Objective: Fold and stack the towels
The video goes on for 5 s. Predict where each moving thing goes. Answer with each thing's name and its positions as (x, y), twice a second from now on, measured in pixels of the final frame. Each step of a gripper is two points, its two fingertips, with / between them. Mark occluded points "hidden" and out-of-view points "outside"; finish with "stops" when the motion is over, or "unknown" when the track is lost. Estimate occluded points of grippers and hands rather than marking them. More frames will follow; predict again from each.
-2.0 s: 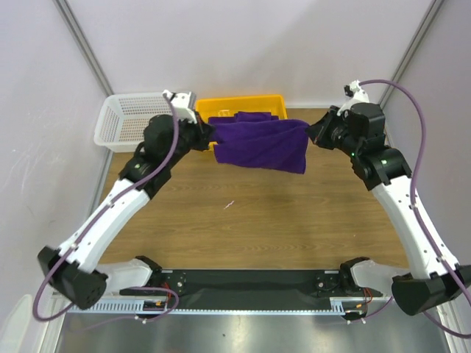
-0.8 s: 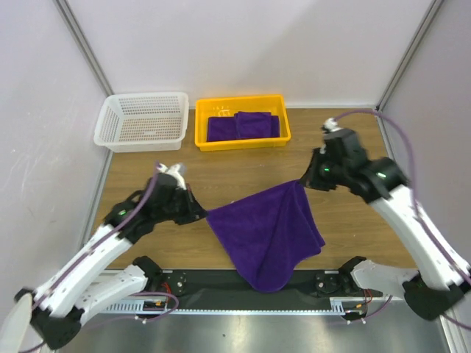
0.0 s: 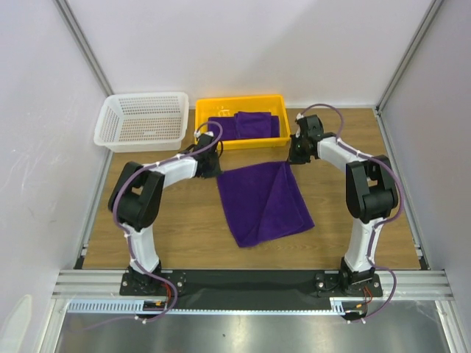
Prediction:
robot's left gripper: (217, 174)/(217, 174) (209, 166)/(226, 164) (262, 166)/(283, 177) (286, 203)/(302, 216) (291, 207)/(305, 217) (294, 211)/(302, 216) (298, 213)/(300, 215) (298, 205)/(298, 205) (266, 177)/(266, 177) (239, 165)/(239, 165) (226, 160)/(226, 160)

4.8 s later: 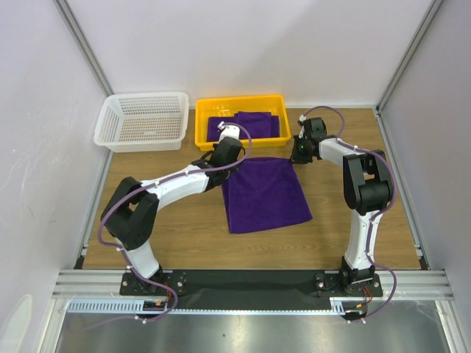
robot's left gripper: (228, 159)/(228, 159) (222, 166)/(222, 166) (217, 164)/(217, 164) (217, 163)/(218, 163) (220, 159)/(220, 159) (208, 171)/(226, 167) (210, 223)/(226, 218) (217, 226)/(227, 221) (220, 225)/(228, 221) (223, 224)/(223, 224) (220, 233)/(220, 233)
robot's right gripper: (291, 162)/(291, 162) (292, 161)/(292, 161) (292, 160)/(292, 160) (292, 159)/(292, 159) (290, 158)/(295, 159) (293, 154)/(305, 160) (300, 206)/(314, 216) (300, 215)/(310, 223) (302, 217)/(306, 220) (304, 219)/(304, 219) (308, 224)/(308, 224)

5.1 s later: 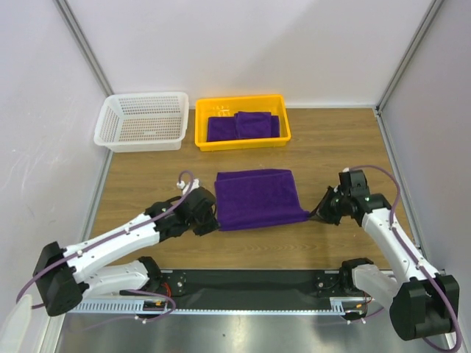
purple towel: (258, 200) (257, 196) (255, 192) (255, 189) (255, 185) (255, 182) stops
robot's left gripper: (219, 226)/(219, 226) (213, 202)/(213, 202) (213, 191)/(213, 191) (214, 183)/(214, 183) (215, 179)/(215, 179) (216, 171)/(219, 170) (205, 165)/(224, 159) (217, 166)/(233, 161) (223, 172)/(238, 166) (220, 165)/(236, 160) (207, 165)/(227, 160)
robot's right gripper: (309, 217)/(309, 217) (303, 192)/(303, 192) (297, 179)/(297, 179) (293, 173)/(293, 173) (294, 172)/(294, 172) (292, 169)/(292, 169) (289, 153)/(299, 162) (281, 156)/(289, 161) (280, 160)/(287, 165) (281, 158)/(289, 163) (290, 165)/(303, 172)

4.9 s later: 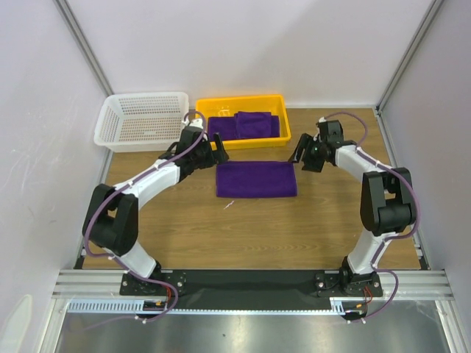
purple towel: (256, 179) (256, 179) (257, 179) (257, 169) (252, 126) (245, 113) (245, 122) stops
robot's left gripper: (208, 162)/(228, 157) (210, 181)/(228, 177) (221, 178)/(229, 176) (226, 175)/(226, 175) (219, 116)/(219, 116) (215, 109)/(215, 109) (214, 119)/(214, 119) (210, 124)/(216, 122) (197, 101)/(217, 98) (165, 93)/(190, 91) (144, 160)/(170, 158)
robot's right gripper: (289, 162)/(302, 168) (289, 175)/(302, 181) (287, 175)/(294, 178) (288, 172)/(288, 172) (283, 103)/(283, 103) (279, 109)/(279, 109) (277, 118)/(277, 118) (275, 117)/(278, 119) (278, 93)/(296, 99) (305, 90)/(328, 96) (315, 159)/(337, 163)

